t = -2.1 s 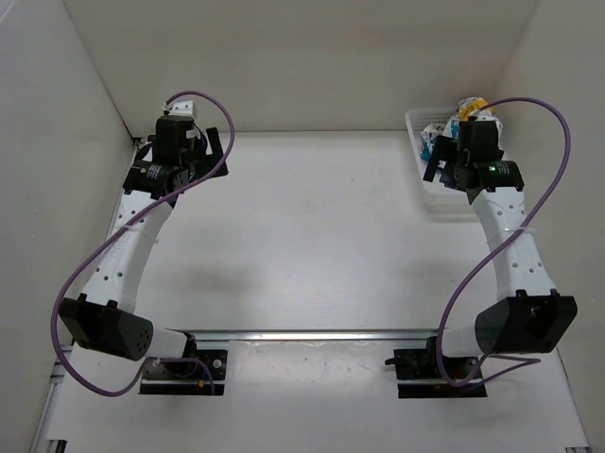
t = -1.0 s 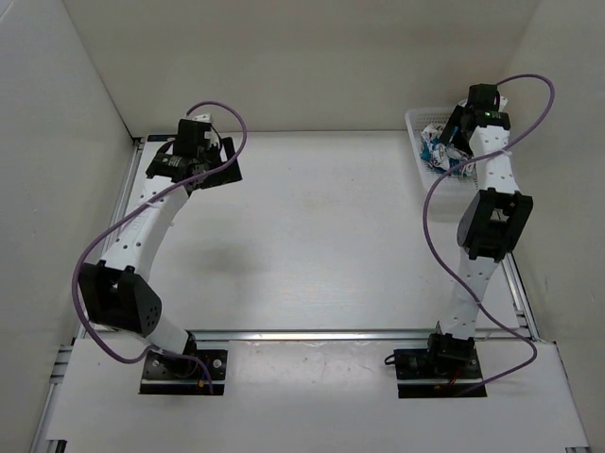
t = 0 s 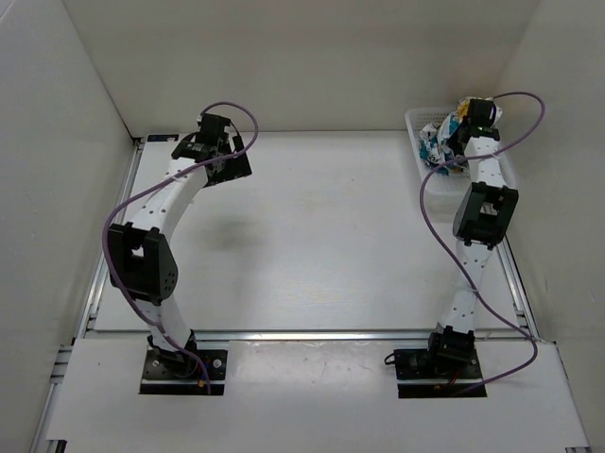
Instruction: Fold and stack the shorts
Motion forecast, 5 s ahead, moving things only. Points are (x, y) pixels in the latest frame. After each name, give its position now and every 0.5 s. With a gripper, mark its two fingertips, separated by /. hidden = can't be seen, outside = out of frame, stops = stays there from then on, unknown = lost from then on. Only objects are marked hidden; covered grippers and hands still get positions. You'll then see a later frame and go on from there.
teal, yellow and white printed shorts: (455, 139) (443, 103) (304, 202) (289, 221) (285, 226) (285, 226) (287, 185) (296, 170) (305, 204) (305, 216) (304, 214)
robot's left gripper: (216, 182)/(244, 174) (201, 159)/(232, 148) (147, 141)/(179, 123) (221, 220)/(221, 220) (253, 267)/(271, 259) (272, 272)/(279, 270) (259, 219)/(259, 219) (235, 139)/(236, 139) (237, 222)/(237, 222) (210, 274)/(234, 258) (225, 258)/(229, 255)
robot's right gripper: (454, 147)/(454, 147) (449, 43)/(449, 43) (309, 148)/(325, 145) (377, 191)/(377, 191) (306, 228)/(325, 229) (308, 223)/(308, 223) (321, 190)/(321, 190) (362, 119)/(362, 119) (422, 210)/(422, 210) (382, 261)/(391, 268) (372, 251)/(386, 261)

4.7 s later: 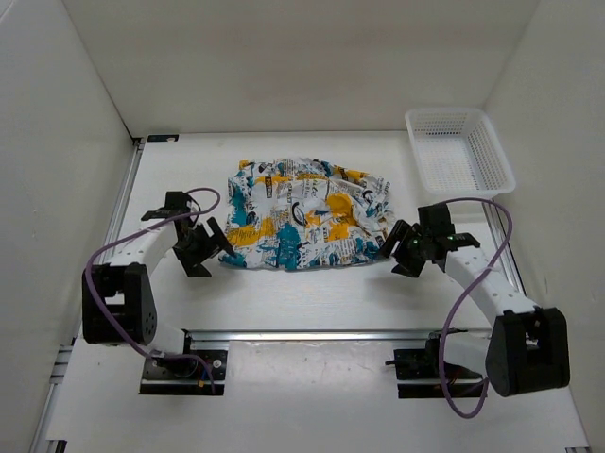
teal, yellow and white printed shorts: (305, 216) (304, 213) (305, 194) (307, 199) (307, 202) (307, 202) (307, 202) (307, 202) (307, 202) (308, 200) (308, 215)
robot's left gripper: (211, 273)/(234, 256) (227, 252)/(227, 252) (221, 223)/(221, 223) (222, 222)/(234, 215) (232, 225)/(234, 224) (238, 223)/(251, 218) (248, 218)/(248, 218) (236, 218)/(252, 215) (245, 224)/(245, 224) (236, 224)/(236, 224) (232, 274)/(243, 271)
robot's right gripper: (374, 256)/(392, 269) (375, 251)/(383, 257) (388, 227)/(388, 227) (392, 229)/(392, 229) (392, 225)/(392, 225) (392, 225)/(392, 225) (392, 225)/(392, 225) (392, 226)/(392, 226) (392, 226)/(392, 226) (392, 226)/(392, 226) (395, 245)/(395, 245)

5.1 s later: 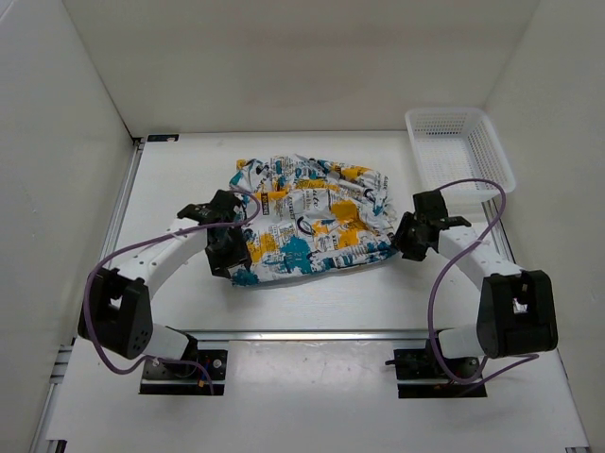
teal, yellow and white printed shorts: (308, 220) (308, 220) (308, 220) (311, 219) (313, 222) (314, 223) (315, 208) (319, 189) (314, 151) (291, 108) (293, 149)
robot's left gripper: (231, 276)/(248, 270) (232, 296)/(253, 283) (245, 285)/(245, 285) (228, 267)/(234, 263) (230, 279)/(251, 262) (238, 283)/(246, 276) (238, 236)/(238, 236) (227, 203)/(227, 203) (218, 108)/(218, 108) (175, 47)/(175, 47) (185, 132)/(185, 132)
robot's right gripper: (391, 249)/(403, 255) (387, 254)/(408, 265) (385, 254)/(394, 260) (391, 260)/(391, 260) (396, 270)/(396, 270) (396, 269)/(396, 269) (399, 243)/(399, 243) (407, 215)/(407, 215) (400, 89)/(400, 89) (388, 49)/(388, 49) (398, 152)/(398, 152)

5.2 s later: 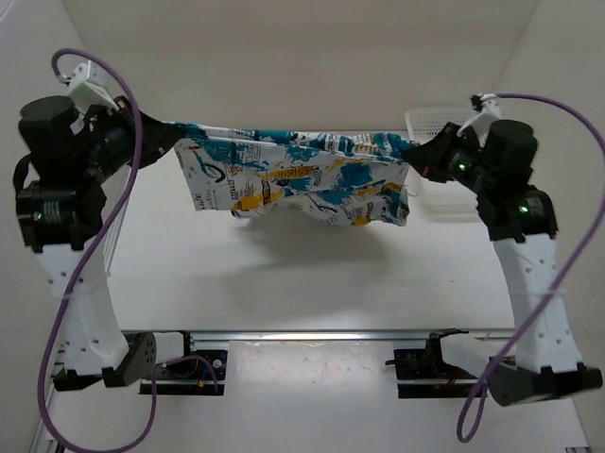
teal, yellow and white printed shorts: (298, 174) (299, 211) (305, 235) (313, 228) (313, 221) (321, 239) (332, 251) (335, 257) (343, 254) (349, 262) (346, 264)
robot's left gripper: (177, 128)/(177, 128) (103, 158)/(103, 158) (207, 110)/(207, 110) (226, 144)/(226, 144) (228, 148)/(228, 148) (255, 214)/(255, 214) (281, 276)/(281, 276) (279, 278)/(279, 278) (294, 244)/(294, 244) (296, 304)/(311, 308) (272, 275)/(298, 277)
robot's right gripper: (408, 153)/(408, 153) (455, 152)/(455, 152) (404, 165)/(404, 165) (374, 161)/(374, 161) (377, 166)/(377, 166) (401, 198)/(401, 198) (416, 223)/(416, 223) (418, 217)/(418, 217) (412, 179)/(412, 179) (430, 219)/(444, 227) (427, 216)/(440, 223)

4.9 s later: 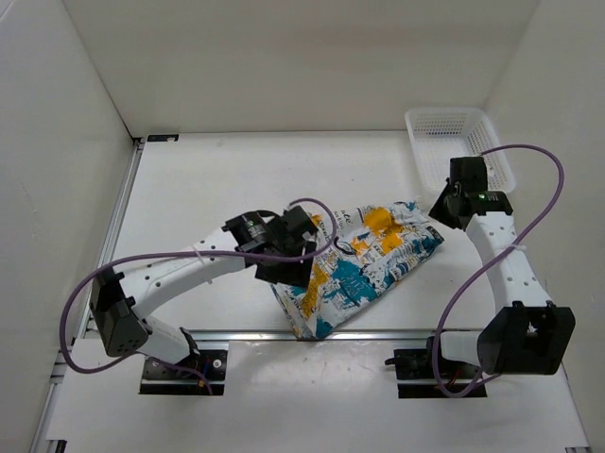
teal, yellow and white printed shorts: (346, 264) (346, 264) (327, 251) (304, 234) (288, 223) (295, 218) (323, 206) (309, 213) (298, 214) (290, 215) (287, 216)
robot's left gripper: (278, 282)/(305, 287) (258, 279)/(287, 274) (263, 249)/(263, 249) (219, 199)/(244, 190) (224, 221)/(228, 220) (226, 232)/(227, 232) (244, 238)/(247, 237) (247, 225)/(247, 225) stops
robot's right gripper: (436, 216)/(440, 219) (410, 240)/(431, 250) (406, 235)/(427, 244) (377, 228)/(400, 238) (365, 229)/(374, 234) (375, 226)/(375, 226) (396, 177)/(396, 177) (358, 182)/(358, 182) (319, 188)/(319, 188) (277, 190)/(277, 190) (265, 206)/(286, 205)

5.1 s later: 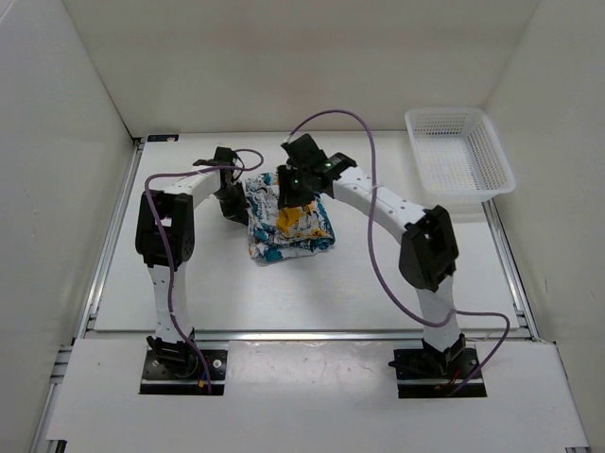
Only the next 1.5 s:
robot's left gripper: (248, 223)/(248, 223) (219, 199)/(219, 199) (265, 226)/(265, 226) (242, 180)/(260, 176)
robot's right gripper: (280, 206)/(287, 205) (331, 211)/(331, 211) (317, 231)/(317, 231) (340, 176)/(372, 179)

